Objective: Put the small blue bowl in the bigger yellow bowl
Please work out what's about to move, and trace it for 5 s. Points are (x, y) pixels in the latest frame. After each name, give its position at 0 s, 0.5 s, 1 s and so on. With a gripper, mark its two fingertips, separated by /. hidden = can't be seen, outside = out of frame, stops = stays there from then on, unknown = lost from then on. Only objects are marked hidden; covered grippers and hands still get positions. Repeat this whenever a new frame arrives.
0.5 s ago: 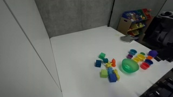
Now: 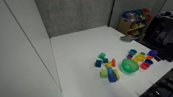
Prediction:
gripper: (172, 50)/(157, 59) (161, 46)/(148, 51) (149, 48)/(138, 50) (151, 51)/(140, 52) (153, 52)/(142, 52) (153, 51)/(142, 50) (149, 50)/(139, 49) (145, 51)/(136, 49) (142, 52)/(134, 50) (139, 53)/(133, 52) (136, 53)/(135, 52)

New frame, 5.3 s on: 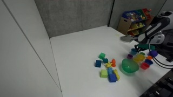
small light blue bowl: (134, 51) (139, 51) (142, 52) (143, 54) (143, 55) (142, 54) (141, 55) stops
gripper: (138, 52)/(137, 52) (143, 51)/(141, 51) (147, 54)/(145, 53) (148, 56)/(147, 56) (148, 57)/(147, 56) (147, 56)/(145, 56) (146, 57)/(144, 56) (148, 56)/(141, 53) (144, 54)/(136, 50) (145, 47)/(135, 46) (154, 39)/(144, 40)

